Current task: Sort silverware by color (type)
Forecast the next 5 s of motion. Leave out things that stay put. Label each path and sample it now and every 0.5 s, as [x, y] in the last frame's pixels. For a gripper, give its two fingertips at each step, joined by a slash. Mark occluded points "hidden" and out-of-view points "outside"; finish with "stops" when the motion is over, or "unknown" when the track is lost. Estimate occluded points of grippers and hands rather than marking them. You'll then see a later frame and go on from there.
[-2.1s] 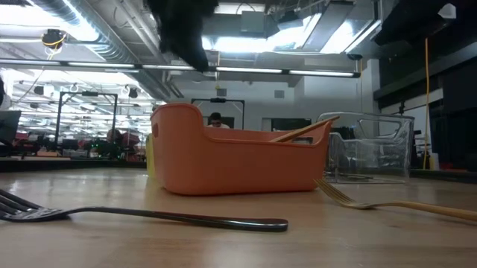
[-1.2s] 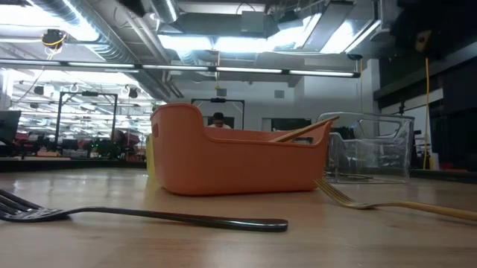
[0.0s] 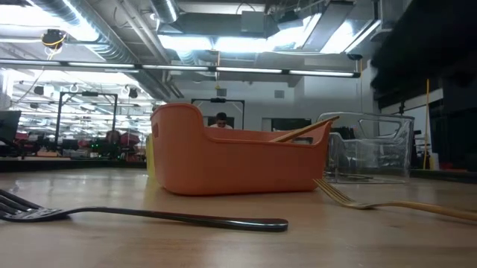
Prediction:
gold fork: [401, 204] [401, 204] [401, 204] [401, 204] [401, 204] [402, 204] [403, 204] [405, 204] [405, 205] [390, 175] [358, 99]
robot's right gripper: [369, 62]/[369, 80] [363, 119]/[365, 127] [373, 164]/[374, 167] [376, 185]/[376, 187] [382, 191]/[382, 191] [384, 192]/[383, 191] [386, 193]/[383, 192] [390, 205]/[386, 202] [395, 226]/[391, 221] [394, 226]/[394, 225] [412, 179]/[412, 179]

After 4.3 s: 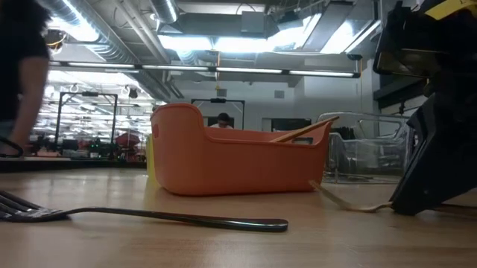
gold fork: [402, 205] [371, 129] [339, 53] [296, 33] [265, 74] [244, 103] [243, 127] [244, 146] stops
robot's left gripper: outside outside outside outside outside outside outside [102, 29]/[99, 25] [101, 31]/[98, 27] [117, 35]/[115, 32] [126, 60]/[124, 58]
robot's right gripper: [394, 226]/[394, 225] [396, 208]/[395, 208] [360, 72]/[360, 72] [250, 37]/[250, 37] [228, 73]/[228, 73] [214, 104]/[214, 104] [212, 130]/[212, 130] [208, 147]/[208, 147] [209, 153]/[209, 153] stops

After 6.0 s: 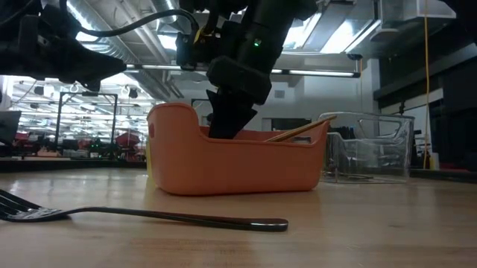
robot's right gripper: [208, 152]/[209, 150] [208, 150]/[210, 149] [190, 102]/[192, 103] [163, 38]/[167, 43] outside outside [137, 16]/[150, 29] [130, 102]/[144, 108] [144, 143]/[156, 144] [105, 157]/[121, 158] [99, 203]/[116, 199]

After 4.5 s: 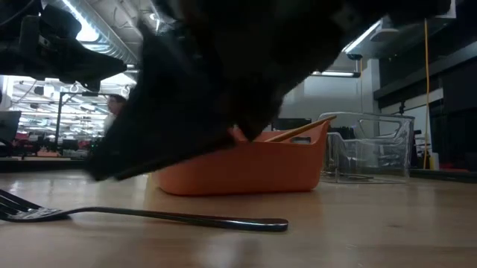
dark silver fork: [136, 214] [136, 214] [135, 213] [134, 211] [131, 207] [128, 149] [127, 77] hidden [322, 46] [328, 86] [338, 152]
robot's right gripper: [105, 157]/[121, 158] [99, 203]/[116, 199] [103, 216]/[115, 212] [113, 213]/[114, 212] [109, 202]/[110, 201] [105, 152]/[105, 152] [126, 65]/[126, 65] outside [275, 21]/[275, 21] [310, 97]/[310, 97] [315, 154]/[315, 154]

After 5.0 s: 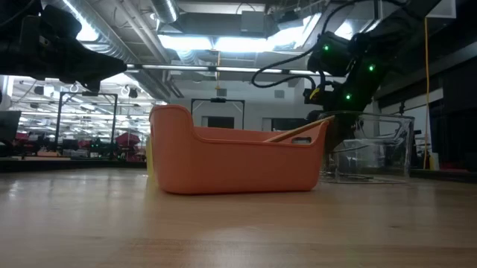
dark silver fork: [338, 152] [344, 170] [346, 176] stops
robot's right gripper: [315, 154]/[315, 154] [326, 167]/[326, 167] [327, 167]/[327, 167] [326, 168]/[329, 167] [293, 142]/[294, 142] [261, 93]/[261, 93] [265, 55]/[265, 55] [308, 36]/[308, 36] [345, 60]/[345, 60] [372, 63]/[372, 63] [386, 60]/[386, 60]

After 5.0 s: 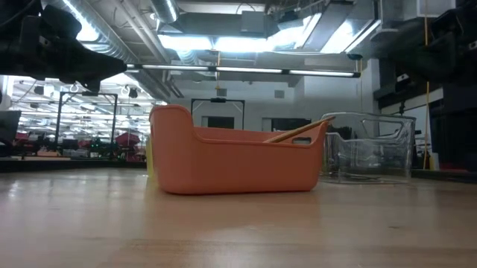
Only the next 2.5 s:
robot's right gripper: [386, 60]/[386, 60] [376, 70]/[376, 70] stops

